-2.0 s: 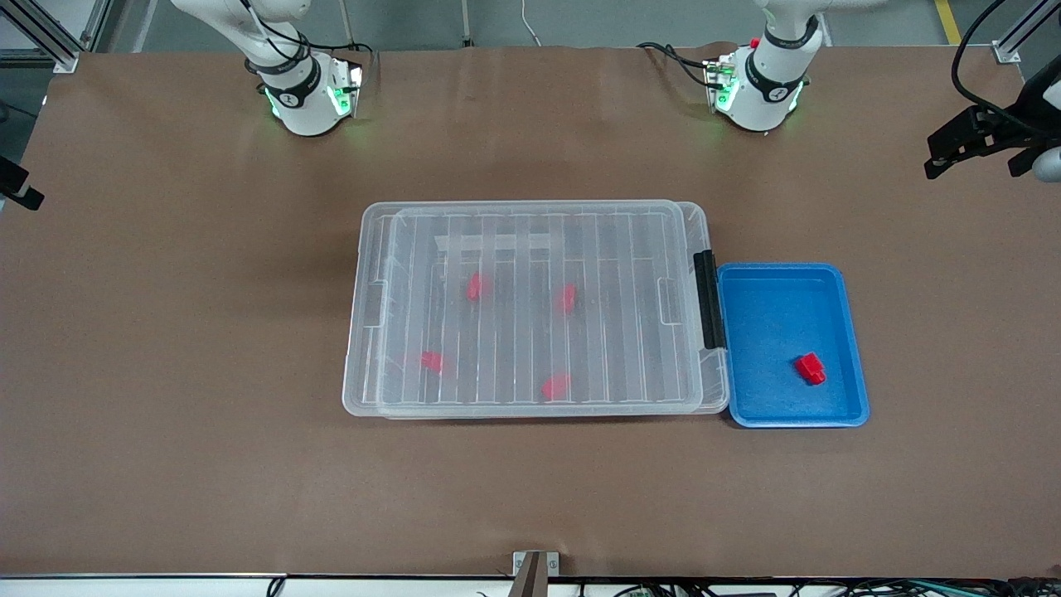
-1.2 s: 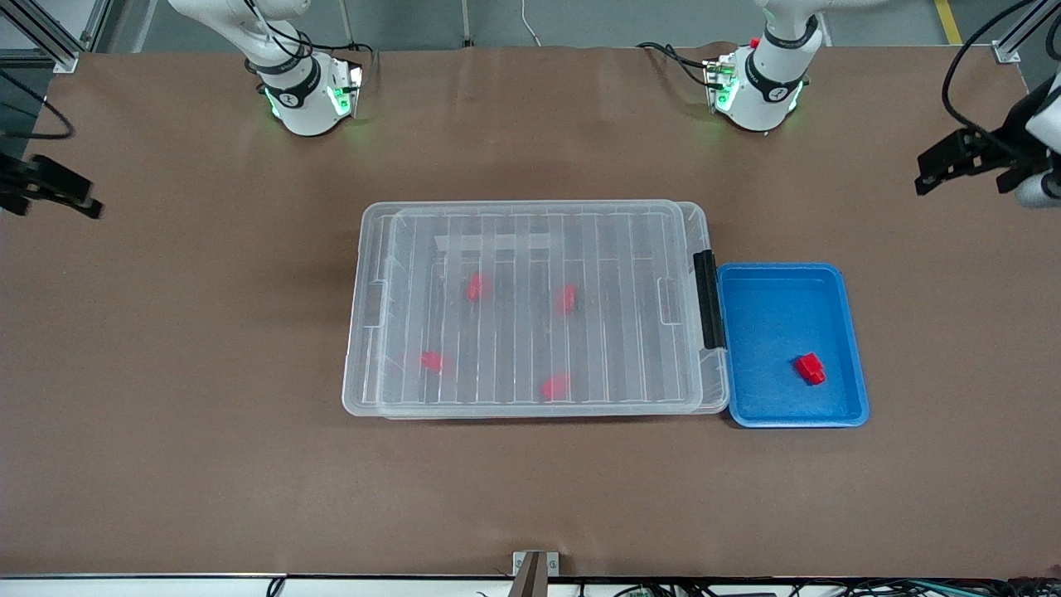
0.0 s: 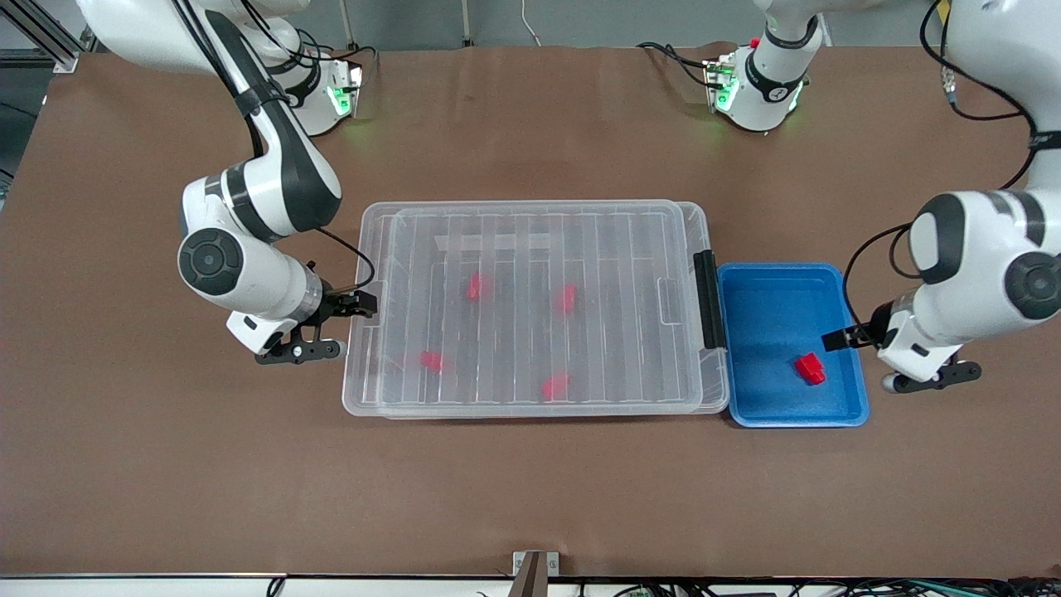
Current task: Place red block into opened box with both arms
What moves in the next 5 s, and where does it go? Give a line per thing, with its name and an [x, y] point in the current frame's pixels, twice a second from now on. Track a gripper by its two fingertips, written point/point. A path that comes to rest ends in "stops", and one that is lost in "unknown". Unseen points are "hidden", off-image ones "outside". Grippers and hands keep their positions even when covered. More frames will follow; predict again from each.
clear plastic box lid: [522, 307] [522, 307] [497, 307] [464, 307] [443, 306] [424, 306] [406, 305] stops
red block: [809, 368] [809, 368] [809, 368] [809, 368] [802, 364] [794, 359] [781, 353] [668, 318] hidden [632, 317] hidden
robot's left gripper: [828, 346]/[877, 336] [814, 371]/[854, 353] [799, 378]/[835, 360] [801, 375]/[826, 363] [805, 375]/[819, 368] [819, 381]/[836, 374] [771, 351]/[791, 346] [659, 310]/[679, 308] [636, 307]/[654, 307] [624, 310]/[641, 311] [614, 318]/[630, 318]
robot's right gripper: [319, 318]/[368, 312] [314, 321]/[363, 316] [290, 325]/[339, 318] [259, 326]/[308, 316] [226, 324]/[274, 312] [203, 322]/[251, 309] [192, 321]/[241, 307] [160, 313]/[215, 306] [28, 276]/[93, 286] outside/[24, 219] outside/[24, 218]

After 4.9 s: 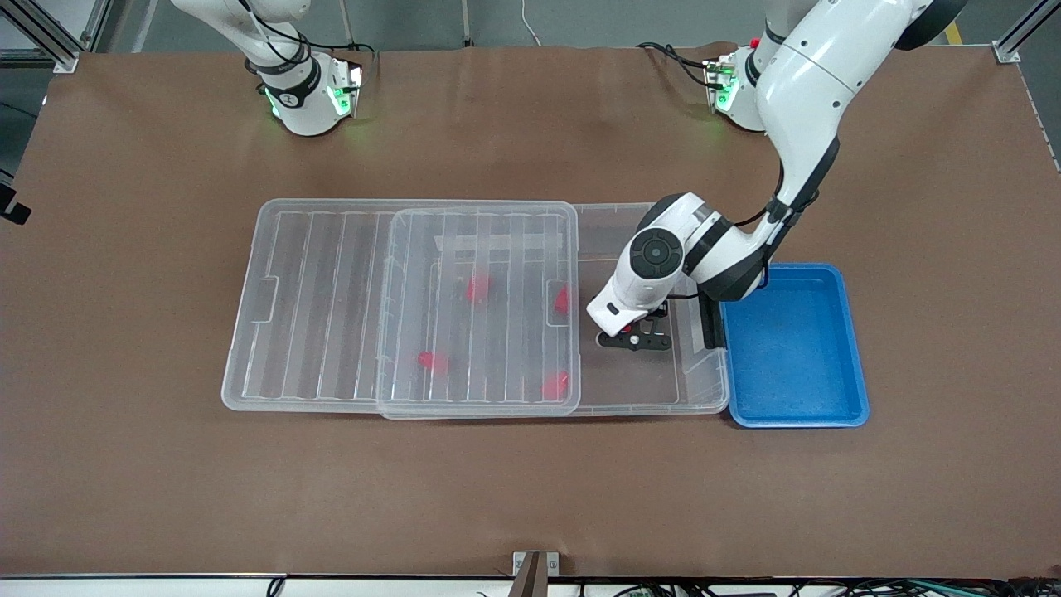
robot's left gripper: [615, 317]/[631, 318] [610, 317]/[627, 317] [610, 322]/[647, 322] [636, 325]/[689, 320] [709, 324]/[774, 316] [826, 273]/[899, 260] [901, 217]/[978, 210] [957, 183]/[1035, 179] [945, 180]/[1021, 177] stops
robot's right gripper: outside/[24, 218] outside/[28, 218] outside/[29, 218] outside/[29, 218] outside/[26, 217] outside/[29, 218] outside/[36, 222] [37, 258]/[90, 260] [180, 298]/[184, 298] [222, 306]/[223, 306] [250, 306]/[250, 305]

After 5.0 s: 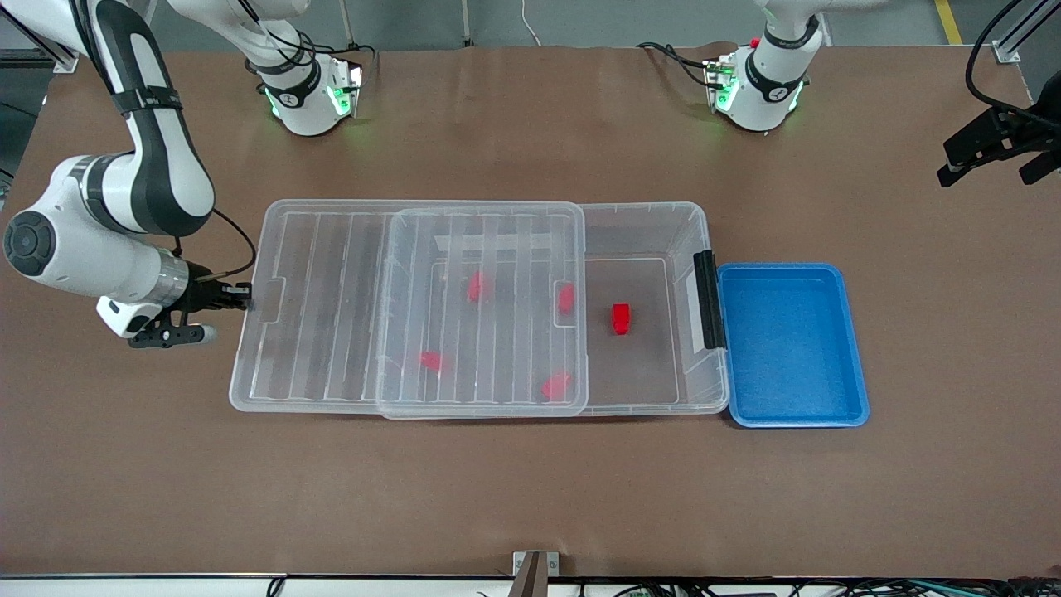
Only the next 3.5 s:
clear plastic box lid: [416, 305] [460, 307] [490, 307] [520, 307] [528, 305] [536, 305] stops
robot's right gripper: [252, 305]/[252, 305] [291, 305]/[292, 305] [338, 307]/[338, 307] [354, 306]/[355, 306] [359, 305]/[360, 305] [367, 305]/[368, 305] [334, 305]/[354, 305] [132, 290]/[188, 298]

